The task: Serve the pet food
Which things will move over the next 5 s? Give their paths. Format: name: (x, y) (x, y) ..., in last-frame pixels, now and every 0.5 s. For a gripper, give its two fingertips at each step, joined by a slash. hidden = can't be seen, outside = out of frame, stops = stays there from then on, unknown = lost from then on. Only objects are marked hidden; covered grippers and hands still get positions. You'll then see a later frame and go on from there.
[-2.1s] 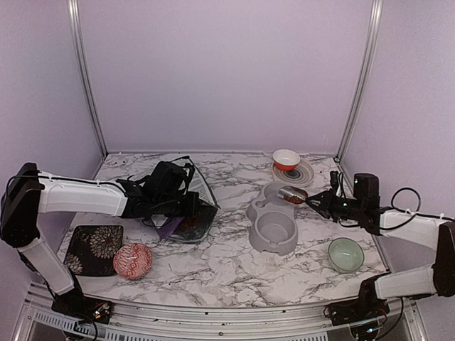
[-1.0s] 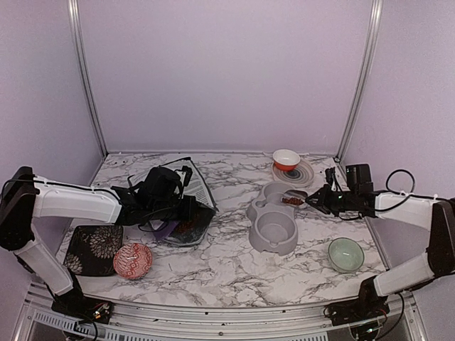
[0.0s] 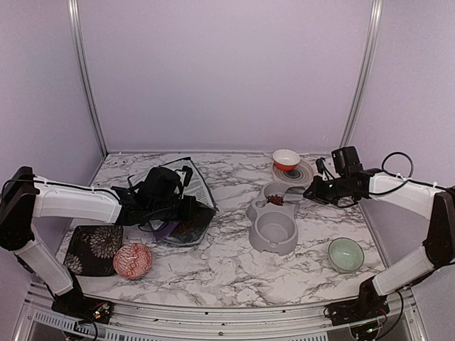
metal scoop: (297, 193) (298, 190) (298, 187) (287, 187) (264, 193) (241, 201) (221, 209) (217, 211) (215, 212) (212, 213) (211, 214)
purple pet food bag: (176, 205) (176, 205) (178, 204) (182, 201) stops
robot's left gripper: (197, 207)/(198, 207) (198, 207)/(198, 207) (199, 204)/(199, 204) (207, 195)/(207, 195) (213, 191)/(213, 191) (214, 193)/(214, 193) (214, 195)/(214, 195) stops
robot's right gripper: (304, 195)/(306, 196) (305, 191)/(307, 192) (305, 188)/(308, 189) (305, 178)/(307, 179) (278, 193)/(280, 194) (246, 217)/(248, 217) (230, 211)/(232, 211) (229, 212)/(231, 212) (228, 213)/(230, 213) (224, 214)/(227, 214) (221, 217)/(224, 217)

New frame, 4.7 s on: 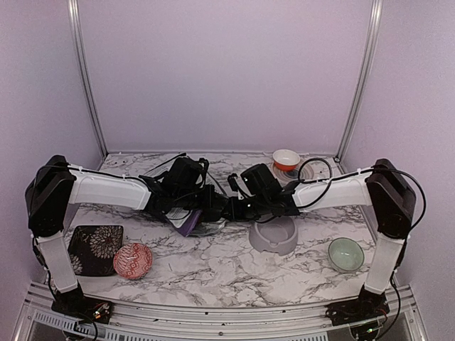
metal scoop: (212, 213) (211, 214) (210, 215) (208, 216) (206, 218) (204, 220) (207, 222) (210, 223) (217, 221) (223, 219) (226, 216)
robot's right gripper: (223, 215)/(226, 215) (221, 218)/(223, 218) (217, 219)/(219, 220) (215, 220)/(217, 221) (212, 221)/(214, 222) (212, 224)/(213, 225) (217, 227)/(218, 227) (222, 225)/(224, 226) (230, 225)/(231, 225) (237, 223)/(238, 224) (242, 220)/(243, 221)

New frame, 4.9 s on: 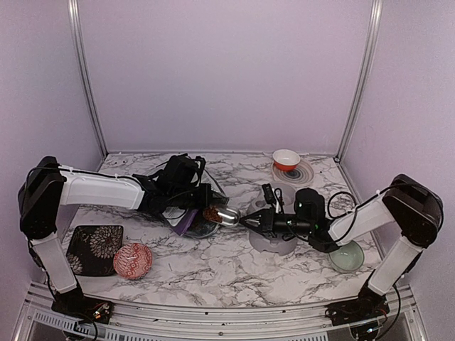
metal scoop: (225, 216) (230, 216) (234, 207) (245, 195) (265, 194) (282, 199) (283, 209) (283, 218) (282, 225) (274, 223) (269, 221)
grey double pet bowl: (274, 219) (274, 219) (274, 219) (274, 219) (274, 219) (274, 219) (274, 219) (274, 219) (273, 218) (269, 216) (266, 214)
robot's right gripper: (241, 220)/(242, 221) (245, 223)/(246, 224) (251, 214)/(252, 215) (261, 202)/(261, 203) (281, 195)/(281, 196) (295, 208)/(296, 209) (302, 220)/(303, 221) (298, 228)/(300, 229) (292, 230)/(294, 231) (286, 228)/(288, 229) (276, 220)/(278, 221)

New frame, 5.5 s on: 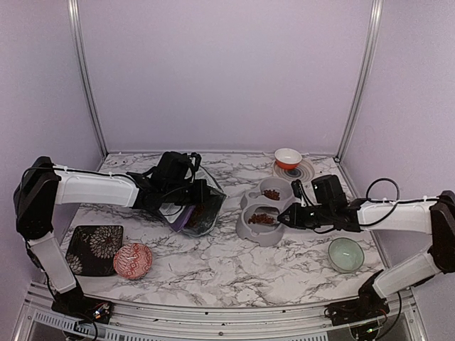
metal scoop: (267, 217) (272, 215) (276, 214) (269, 212) (248, 208) (229, 205) (217, 206) (211, 205) (209, 206) (207, 207) (205, 208)
robot's right gripper: (279, 218)/(281, 219) (282, 217)/(285, 217) (286, 216)/(288, 216) (287, 216)/(289, 216) (268, 210)/(270, 210) (240, 208)/(242, 208) (227, 207)/(229, 207) (224, 205)/(226, 205) (224, 208)/(227, 207) (223, 209)/(226, 209) (219, 211)/(222, 211)

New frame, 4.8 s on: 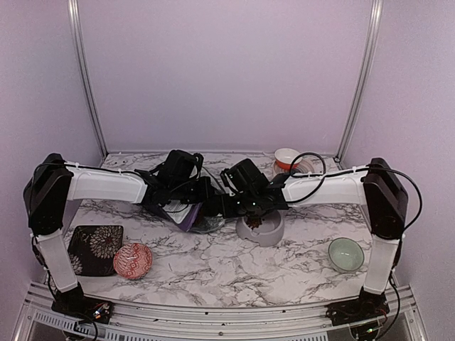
metal scoop: (205, 207) (204, 208) (203, 208) (202, 210) (199, 213) (199, 218) (201, 220) (205, 220) (208, 220) (211, 217) (219, 212)
robot's right gripper: (221, 210)/(224, 210) (219, 211)/(221, 211) (217, 213)/(219, 213) (212, 215)/(214, 215) (209, 218)/(211, 218) (208, 222)/(210, 223) (211, 224)/(213, 224) (218, 221)/(220, 221) (222, 223)/(223, 224) (224, 221)/(225, 222) (231, 225)/(232, 225)

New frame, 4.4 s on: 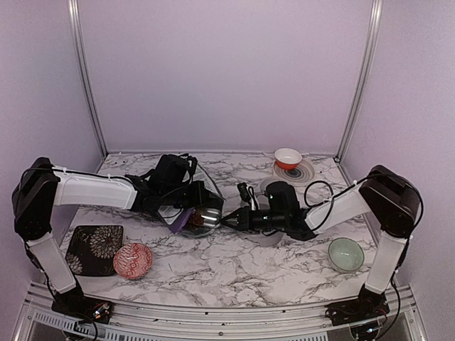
metal scoop: (209, 218) (217, 213) (225, 208) (233, 203) (249, 201) (264, 200) (280, 199) (285, 207) (286, 210) (287, 213) (287, 215)
robot's left gripper: (207, 195)/(207, 195) (206, 194)/(206, 194) (206, 194)/(206, 194) (206, 193)/(206, 193) (206, 193)/(206, 193) (203, 196)/(203, 196) (201, 200)/(201, 200) stops
robot's right gripper: (222, 221)/(224, 222) (230, 226)/(231, 226) (239, 223)/(240, 223) (250, 209)/(250, 210) (254, 213)/(255, 213) (275, 207)/(276, 208) (292, 206)/(293, 207) (297, 214)/(299, 214) (297, 216)/(299, 217) (296, 218)/(298, 218) (298, 220)/(300, 220)

